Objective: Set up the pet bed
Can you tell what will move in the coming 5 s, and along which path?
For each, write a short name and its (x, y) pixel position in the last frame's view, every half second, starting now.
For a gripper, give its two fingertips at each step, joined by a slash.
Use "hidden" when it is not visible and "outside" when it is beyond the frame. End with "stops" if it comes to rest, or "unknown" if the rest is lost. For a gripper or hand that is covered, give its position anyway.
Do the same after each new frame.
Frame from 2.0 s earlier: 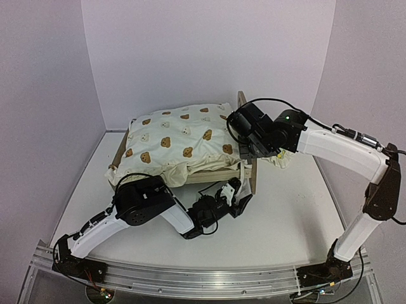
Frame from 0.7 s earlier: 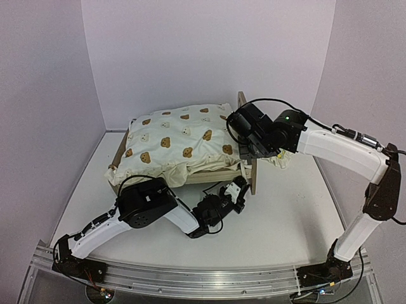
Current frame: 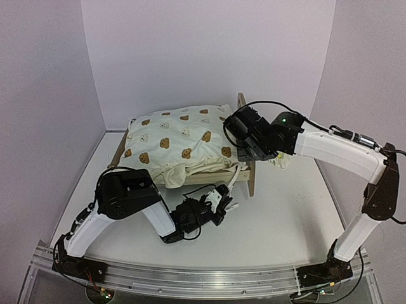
robot's left gripper: (230, 198)/(230, 198) (239, 195)/(239, 195) (239, 214)/(239, 214) (241, 215)/(241, 215) (238, 213)/(238, 213) (240, 215)/(240, 215) (240, 216)/(240, 216) (239, 219)/(239, 219) (239, 219)/(239, 219) (234, 219)/(240, 222) (214, 209)/(230, 219)
robot's right gripper: (250, 148)/(253, 147) (245, 154)/(248, 154) (246, 160)/(249, 160) (246, 158)/(249, 158) (251, 175)/(266, 173) (254, 204)/(267, 204) (239, 207)/(249, 209) (235, 205)/(246, 207) (235, 209)/(242, 211) (237, 209)/(237, 209) (238, 208)/(238, 208)

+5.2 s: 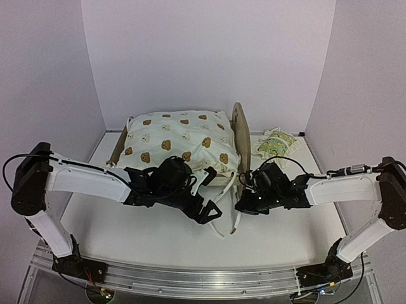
wooden pet bed frame: (187, 155) (178, 153) stops
robot's left gripper: (203, 202)/(220, 215) (189, 205)/(206, 221) (203, 210)/(218, 224) (204, 207)/(215, 215) (211, 212)/(214, 214) (217, 215)/(219, 217) (205, 211)/(217, 227) (213, 213)/(223, 225) (219, 216)/(219, 216) (217, 212)/(217, 212) (212, 201)/(212, 201)
robot's right gripper: (237, 207)/(237, 207) (228, 203)/(228, 203) (233, 208)/(233, 208) (235, 221)/(237, 222) (232, 222)/(232, 222) (228, 215)/(228, 215) (220, 207)/(220, 207) (220, 206)/(220, 206) (222, 205)/(222, 205) (227, 194)/(232, 196) (236, 195)/(245, 197)

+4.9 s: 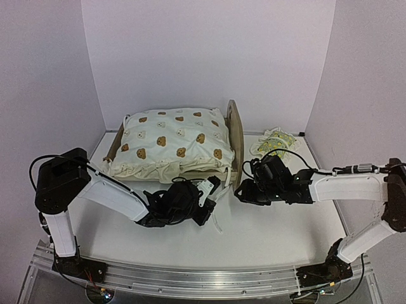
robot's left gripper: (214, 204)/(214, 204) (211, 188)/(211, 188) (210, 192)/(210, 192) (209, 198)/(209, 198) (208, 195)/(208, 195) (204, 193)/(204, 193) (206, 195)/(206, 195) stops
robot's right gripper: (236, 193)/(244, 195) (228, 189)/(236, 191) (225, 184)/(234, 185) (214, 183)/(223, 182) (212, 179)/(223, 177) (211, 176)/(221, 174) (214, 176)/(224, 175) (215, 176)/(226, 176) (217, 180)/(229, 180) (219, 181)/(226, 181) (225, 179)/(225, 179)

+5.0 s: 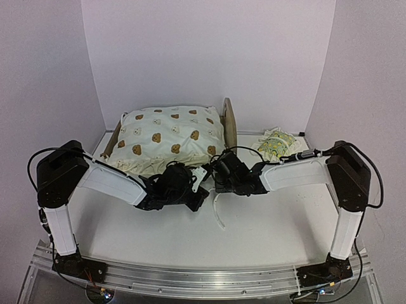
robot's left gripper: (207, 194)/(207, 194) (220, 178)/(220, 178) (226, 177)/(226, 177) (228, 183)/(228, 183) (228, 185)/(228, 185) (229, 182)/(229, 182) (233, 180)/(233, 180) stops
robot's right gripper: (225, 179)/(225, 179) (228, 179)/(228, 179) (229, 179)/(230, 179) (224, 177)/(228, 177) (225, 184)/(232, 183) (224, 186)/(231, 185) (230, 179)/(242, 178) (246, 178)/(254, 179) (240, 178)/(248, 179) (238, 177)/(246, 179) (235, 177)/(242, 178)

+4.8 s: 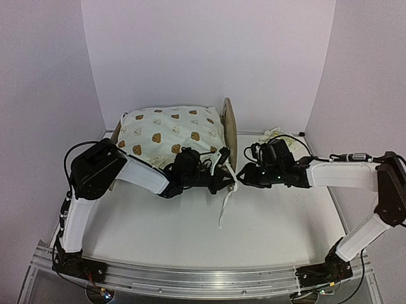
robot's left gripper: (235, 179)/(235, 179) (235, 179)/(235, 179) (234, 178)/(235, 179) (225, 179)/(232, 186) (220, 189)/(230, 201) (225, 196)/(229, 201) (219, 198)/(219, 198) (204, 187)/(204, 187) (189, 188)/(189, 188) (182, 186)/(191, 191) (165, 172)/(184, 181)
robot's right gripper: (238, 177)/(244, 178) (234, 176)/(238, 177) (236, 177)/(236, 177) (237, 175)/(237, 175) (239, 174)/(239, 174) (240, 172)/(240, 172) (245, 169)/(245, 169) (246, 151)/(246, 151) (247, 155)/(247, 155) (240, 148)/(243, 149) (234, 135)/(251, 140)

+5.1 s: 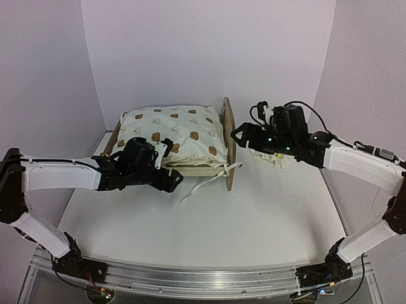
wooden pet bed frame: (175, 148) (174, 148) (178, 149) (199, 160) (214, 167) stops
cream bear-print cushion with ties: (167, 139) (167, 139) (169, 141) (191, 151) (206, 158) (206, 158) (206, 158) (206, 158) (206, 158) (206, 158) (210, 155)
robot's left gripper: (162, 170)/(182, 179) (100, 142)/(126, 141) (91, 151)/(113, 147) (108, 154)/(125, 152) (116, 157)/(133, 157) (105, 153)/(125, 151) (97, 157)/(118, 152) (97, 158)/(117, 154) (97, 159)/(117, 154) (99, 160)/(118, 156) (110, 145)/(127, 142)
robot's right gripper: (232, 135)/(250, 140) (223, 146)/(243, 148) (237, 149)/(238, 148) (260, 159)/(262, 159) (285, 156)/(302, 156) (217, 117)/(240, 115) (129, 190)/(149, 177) (139, 183)/(156, 172) (145, 192)/(154, 185) (153, 184)/(153, 184) (164, 140)/(164, 140)

